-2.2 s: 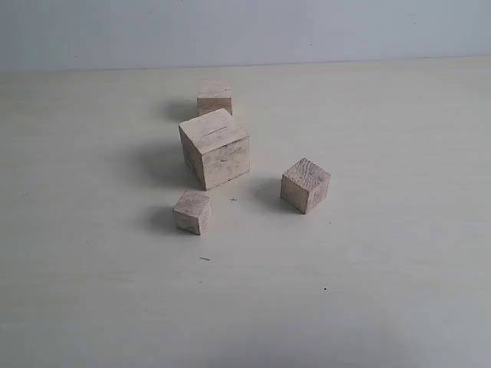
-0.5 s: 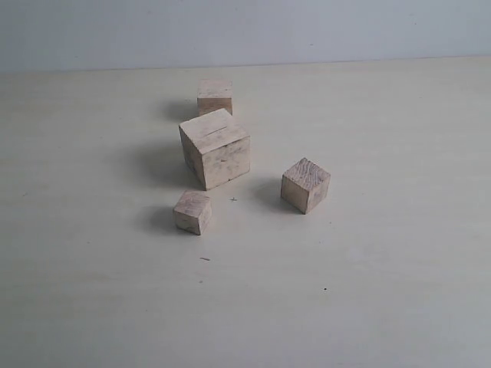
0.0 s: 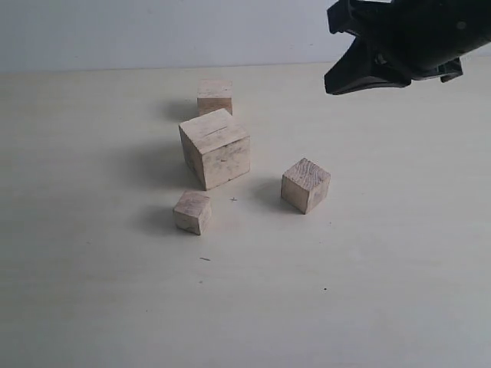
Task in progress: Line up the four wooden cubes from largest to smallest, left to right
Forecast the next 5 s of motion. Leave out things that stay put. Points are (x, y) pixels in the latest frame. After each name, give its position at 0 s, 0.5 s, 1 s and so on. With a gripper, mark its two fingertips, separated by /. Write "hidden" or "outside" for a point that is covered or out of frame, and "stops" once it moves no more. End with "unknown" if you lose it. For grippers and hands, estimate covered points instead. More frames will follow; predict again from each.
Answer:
largest wooden cube: (215, 149) (215, 149) (215, 149) (215, 149) (215, 149) (188, 153) (162, 157) (169, 170) (166, 171) (162, 171) (164, 168)
smallest wooden cube: (192, 212) (192, 212) (192, 212) (192, 212) (192, 212) (192, 212) (192, 212) (202, 226) (206, 230) stops
robot's right gripper: (327, 88)/(327, 88) (252, 63)/(255, 62) (179, 116)/(240, 94) (181, 126)/(235, 100) (190, 157)/(242, 131) (190, 148)/(228, 122) (147, 165)/(154, 122) (192, 205)/(186, 164) (164, 193)/(165, 150) (158, 188)/(165, 148) (159, 187)/(167, 147)

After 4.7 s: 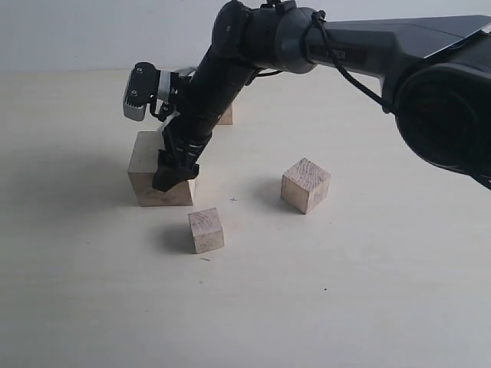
robot's right gripper: (158, 187)/(166, 147) (165, 185)/(173, 142) (163, 185)/(171, 137) (170, 182)/(174, 134) (160, 166)/(166, 117) (158, 52)/(187, 13) (191, 38)/(235, 29) (160, 72)/(201, 69) (175, 66)/(226, 67) (187, 77)/(234, 77) (190, 88)/(235, 86)

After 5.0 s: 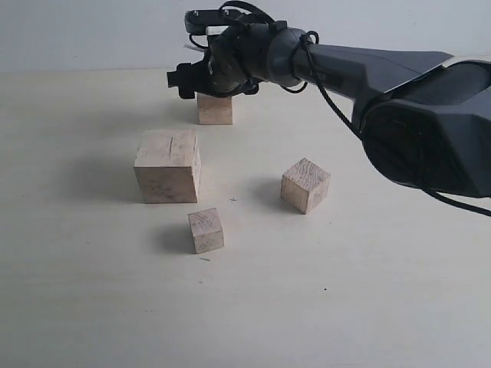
second-largest wooden cube: (215, 102) (216, 81) (207, 62) (259, 99) (260, 118) (239, 144) (233, 159) (229, 167) (228, 167) (227, 170) (225, 173)
robot's right gripper: (190, 88)/(235, 86) (198, 81)/(237, 69) (164, 55)/(206, 37) (239, 124)/(259, 93) (259, 122)/(270, 88) (241, 163)/(238, 125) (233, 184)/(229, 148) (226, 180)/(225, 145) (229, 184)/(227, 149) (226, 190)/(225, 156) (224, 188)/(225, 152)

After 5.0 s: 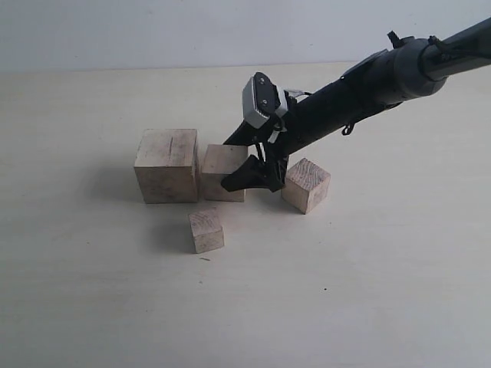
robot's right gripper: (224, 188)/(225, 152) (220, 172)/(222, 135) (257, 157)/(264, 121) (258, 164)/(269, 130) (245, 167)/(256, 132) (246, 168)/(260, 134) (276, 130)/(305, 101) (289, 162)/(329, 143) (291, 189)/(328, 169) (299, 196)/(326, 180) (318, 192)/(324, 165)

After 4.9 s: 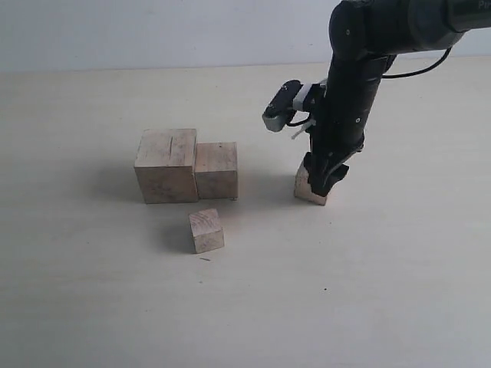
third-largest wooden cube: (314, 181) (278, 172) (260, 169) (256, 170) stops
robot's right gripper: (319, 195)/(332, 170) (278, 182)/(276, 153) (267, 185)/(268, 157) (264, 184)/(266, 157) (262, 184)/(263, 156) (261, 184)/(263, 156) (257, 166)/(266, 128) (193, 190)/(193, 190) (180, 239)/(223, 222) (177, 237)/(227, 220) (187, 244)/(225, 232)

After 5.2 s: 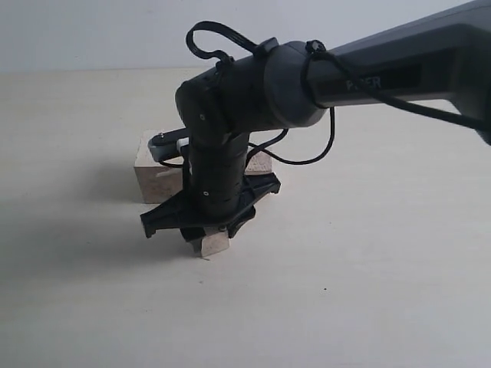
smallest wooden cube: (210, 235) (274, 133) (372, 89) (316, 159) (297, 167) (290, 170) (287, 173) (286, 175) (283, 174) (281, 174) (278, 173)
robot's right gripper: (193, 247)/(226, 235) (253, 148)/(287, 135) (359, 96)/(387, 90) (318, 178)/(322, 158) (304, 178)/(304, 155) (294, 184)/(295, 162) (294, 190)/(295, 164) (295, 170)/(301, 140) (314, 168)/(335, 144) (303, 183)/(327, 163) (296, 180)/(321, 162)

